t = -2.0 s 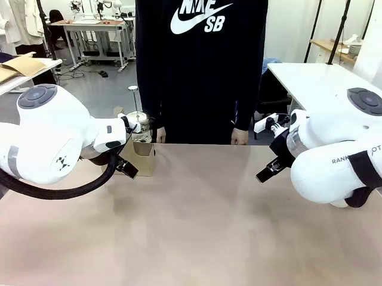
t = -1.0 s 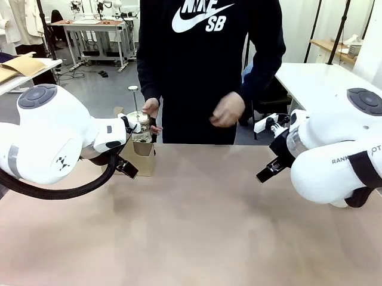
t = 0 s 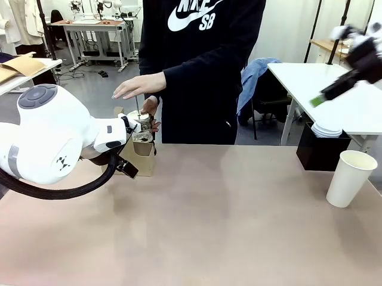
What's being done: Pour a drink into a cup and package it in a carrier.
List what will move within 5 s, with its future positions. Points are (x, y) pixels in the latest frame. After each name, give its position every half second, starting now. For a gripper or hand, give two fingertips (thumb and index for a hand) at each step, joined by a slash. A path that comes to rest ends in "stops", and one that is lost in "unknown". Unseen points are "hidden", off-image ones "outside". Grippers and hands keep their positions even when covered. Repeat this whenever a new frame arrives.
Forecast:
hand on the right: (124, 98)/(112, 97) (124, 99)/(113, 99) (125, 100)/(113, 101) (126, 104)/(115, 104) (127, 106)/(117, 106) (128, 109)/(119, 107) (129, 111)/(120, 109) (129, 111)/(120, 109) (131, 113)/(122, 111) (132, 116)/(123, 113) (133, 117)/(124, 115)
robot's right gripper: (328, 95)/(319, 103) outside outside outside outside (375, 169)/(379, 184) (362, 168)/(364, 181) (355, 169)/(356, 182) (345, 167)/(345, 180) (339, 168)/(339, 179) (339, 169)/(339, 179)

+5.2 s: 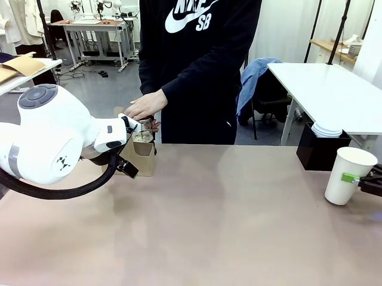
glass French press: (140, 130) (140, 130) (139, 114) (135, 77) (143, 77) (163, 78) (200, 82) (223, 85) (226, 86) stops
tall white paper cup: (348, 176) (353, 129) (295, 114) (250, 124) stops
hand on the left: (145, 114)/(152, 124) (146, 116)/(152, 124) (140, 99)/(142, 106) (124, 56)/(121, 64) (132, 56)/(131, 65) (152, 55)/(151, 66) (191, 57)/(189, 68) (224, 61)/(219, 69) (239, 62)/(230, 69) (243, 64)/(234, 70) (245, 63)/(236, 69)
hand on the right: (134, 118)/(124, 115) (134, 119)/(124, 115) (133, 99)/(123, 95) (133, 50)/(121, 46) (142, 49)/(131, 45) (166, 50)/(155, 45) (210, 54)/(206, 53) (240, 57)/(247, 64) (249, 61)/(258, 72) (251, 63)/(262, 79) (251, 63)/(263, 81)
robot's right gripper: (343, 166)/(343, 176) (352, 120)/(347, 129) (278, 102)/(270, 111) (247, 115)/(239, 123) stops

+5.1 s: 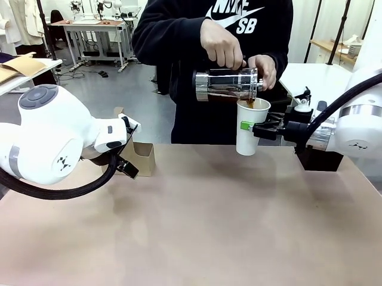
glass French press: (227, 85) (227, 85) (220, 88) (186, 103) (153, 117) (136, 125) (132, 128) (128, 131) stops
hand on the left: (245, 63)/(237, 69) (244, 62)/(235, 68) (235, 65)/(226, 71) (196, 80)/(192, 88) (157, 96)/(159, 105) (140, 111)/(145, 119) (140, 126)/(145, 133) (139, 141)/(145, 146) (167, 142)/(164, 146) (198, 141)/(195, 150) (228, 140)/(230, 155)
hand on the right: (251, 63)/(263, 82) (249, 61)/(263, 80) (240, 63)/(253, 80) (200, 78)/(203, 87) (160, 93)/(154, 95) (164, 105)/(156, 107) (195, 116)/(193, 121) (227, 127)/(230, 135) (292, 106)/(307, 106) (309, 96)/(329, 97) (316, 88)/(337, 93)

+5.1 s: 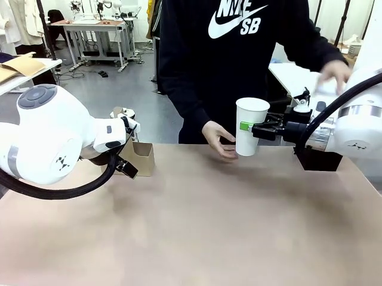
glass French press: (128, 131) (128, 131) (128, 131) (128, 131) (128, 131) (128, 131) (128, 131) (138, 126) (192, 119) (254, 105) (281, 76)
tall white paper cup: (251, 126) (251, 126) (251, 126) (251, 126) (251, 126) (251, 126) (251, 124) (265, 89) (286, 51) (293, 41) (293, 41)
white plastic lid: (328, 88) (254, 101) (253, 104) (253, 104) (253, 104) (253, 104) (254, 102) (271, 60) (294, 15) (302, 2) (302, 3)
hand on the left: (235, 140)/(236, 155) (238, 122)/(245, 157) (238, 122)/(253, 157) (229, 124)/(241, 148) (179, 131)/(180, 143) (138, 126)/(138, 132) (125, 111)/(131, 119) (132, 104)/(140, 110) (183, 100)/(186, 107) (242, 92)/(242, 100) (268, 68)/(268, 75)
hand on the right: (317, 87)/(339, 92) (246, 100)/(256, 111) (236, 97)/(243, 111) (246, 81)/(257, 95) (240, 109)/(245, 119) (230, 136)/(233, 141) (227, 142)/(233, 145) (236, 136)/(236, 141) (239, 118)/(238, 125) outside outside
robot's right gripper: (248, 118)/(240, 125) (248, 118)/(240, 125) (248, 118)/(241, 125) (248, 118)/(241, 125) (248, 118)/(241, 125) (248, 118)/(241, 125) (248, 118)/(241, 125) (260, 84)/(253, 89) (287, 31)/(281, 34) stops

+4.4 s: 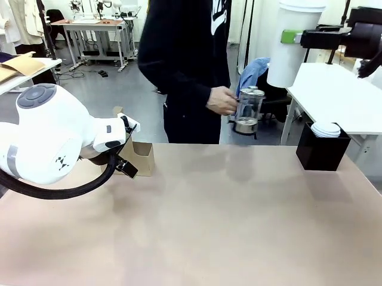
glass French press: (248, 111) (276, 82) (298, 62) (312, 67) (326, 72) (338, 76) stops
brown cardboard cup carrier: (126, 154) (126, 154) (126, 154) (126, 154) (126, 154) (126, 154) (126, 154) (127, 154) (127, 154) (128, 148) (164, 159)
white lidded paper cup: hidden hidden hidden hidden hidden (110, 144) (110, 144) (111, 143) (111, 143) (110, 137) (144, 149)
hand on the left: (236, 97)/(237, 105) (262, 72)/(263, 80) outside outside outside (335, 69)/(333, 76) (317, 77)/(313, 85) (280, 94)/(281, 101) (268, 102)/(273, 107) stops
robot's left gripper: (135, 177)/(116, 163) (135, 177)/(116, 163) (135, 168)/(115, 156) (128, 127)/(102, 119) (130, 112)/(103, 108) (135, 120)/(118, 118) (129, 121)/(119, 119) (125, 121)/(123, 120) (124, 121)/(123, 121) (121, 110)/(121, 110) (157, 120)/(156, 120)

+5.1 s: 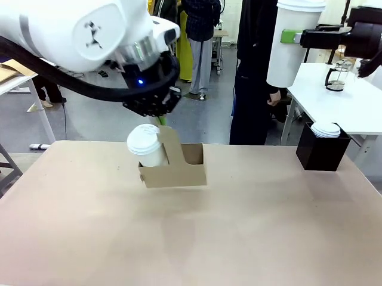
tall white paper cup: (292, 41) (292, 41) (292, 41) (292, 41) (292, 41) (269, 88) (244, 127) (241, 131) (229, 139) (219, 151) (210, 163)
white plastic lid: (301, 3) (301, 3) (301, 3) (301, 3) (301, 3) (274, 55) (246, 99) (242, 105) (232, 113) (221, 126) (211, 138)
brown cardboard cup carrier: (173, 162) (180, 180) (185, 191) stops
white lidded paper cup: (152, 153) (161, 169) (168, 179) stops
hand on the left: (269, 101)/(273, 105) (265, 99)/(270, 103) (254, 98)/(257, 102) (232, 98)/(228, 103) outside outside (190, 104)/(187, 108) (198, 113)/(198, 120) (181, 132)/(178, 139) (172, 137)/(169, 143) (164, 142)/(160, 148)
hand on the right: outside outside outside (267, 90)/(267, 94) (248, 95)/(248, 101) (242, 98)/(241, 104) outside outside outside outside (240, 140)/(245, 144)
robot's left gripper: (165, 123)/(164, 124) (183, 147)/(182, 147) (188, 158)/(188, 158) (191, 157)/(190, 157) (204, 153)/(175, 151) (191, 128)/(166, 124) (137, 136)/(123, 121) (135, 138)/(121, 123) (108, 148)/(99, 133) (98, 154)/(96, 136) (98, 153)/(95, 135)
robot's right gripper: (288, 32)/(282, 34) (288, 32)/(282, 34) (288, 32)/(282, 34) (288, 32)/(282, 34) (287, 34)/(281, 37) (260, 83)/(259, 88) (235, 118)/(235, 129) (233, 121)/(233, 132) (219, 128)/(222, 141) (205, 144)/(209, 157) (200, 152)/(204, 164)

